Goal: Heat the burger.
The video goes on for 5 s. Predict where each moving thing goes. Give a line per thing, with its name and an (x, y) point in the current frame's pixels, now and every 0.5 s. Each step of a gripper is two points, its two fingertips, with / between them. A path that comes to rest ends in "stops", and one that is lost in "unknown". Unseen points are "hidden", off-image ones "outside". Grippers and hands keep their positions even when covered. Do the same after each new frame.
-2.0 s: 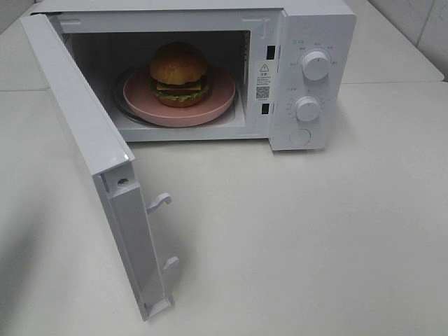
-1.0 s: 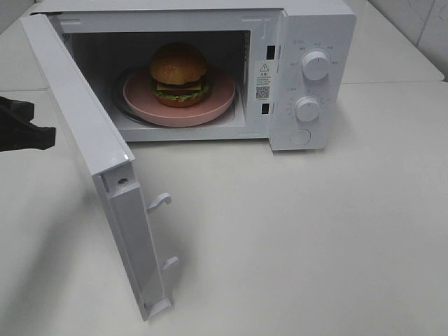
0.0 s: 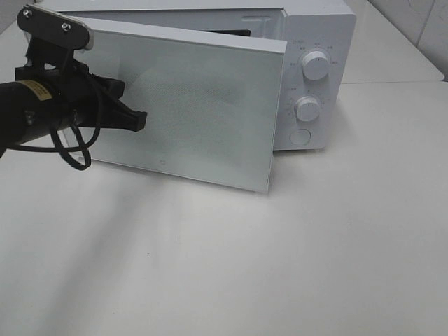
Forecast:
white microwave door: (163, 104) (163, 92) (163, 87) stops
left gripper: (119, 85)/(123, 87) (164, 78)/(169, 81) (209, 76)/(214, 79) (205, 77)/(210, 81) (154, 89)/(178, 95) (74, 78)/(88, 80) outside outside outside outside outside

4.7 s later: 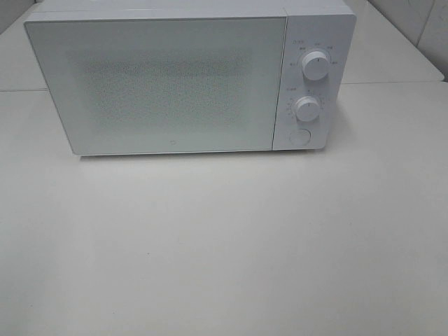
right gripper: outside outside outside outside outside outside outside (328, 83)/(355, 78) (307, 96)/(343, 91) (290, 107)/(332, 103) (285, 112)/(328, 108)

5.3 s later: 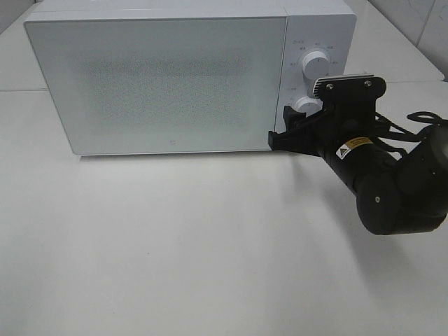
right gripper: (286, 112)/(328, 108) (288, 123)/(330, 120) (287, 118)/(329, 116) (286, 118)/(328, 115) (286, 112)/(328, 109) (286, 106)/(328, 102) (286, 106)/(328, 102) (286, 109)/(328, 105) (286, 110)/(328, 106) (286, 108)/(328, 104) (289, 109)/(324, 106)

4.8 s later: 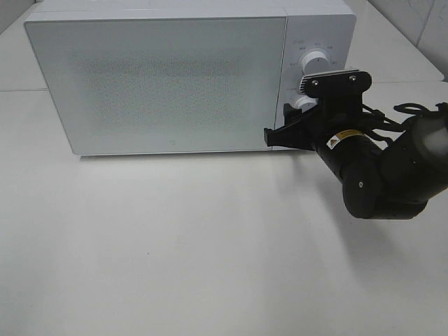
right gripper: (286, 109)/(326, 106) (293, 109)/(320, 106) (298, 103)/(315, 115) (304, 97)/(309, 121) (308, 96)/(305, 122) (297, 86)/(296, 125) (296, 82)/(278, 114) (269, 114)/(266, 148) (296, 129)/(309, 147) (348, 138)/(378, 139) (414, 137)/(439, 144)

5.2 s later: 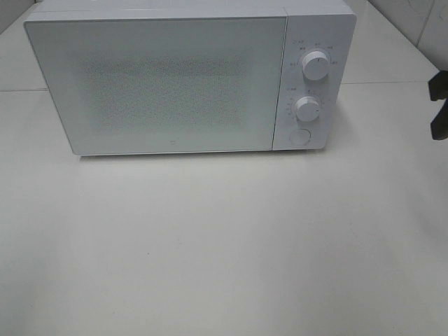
right gripper: (435, 136)/(447, 144) outside outside outside outside outside outside outside outside outside (326, 105)/(332, 102)

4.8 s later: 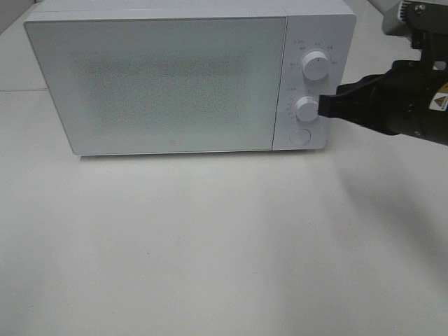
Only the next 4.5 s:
right gripper: (339, 93)/(346, 91) (307, 122)/(310, 119) (296, 138)/(299, 134) (297, 142)/(299, 138) (307, 136)/(309, 132) (299, 134)/(301, 131) (289, 139)/(292, 135) stops

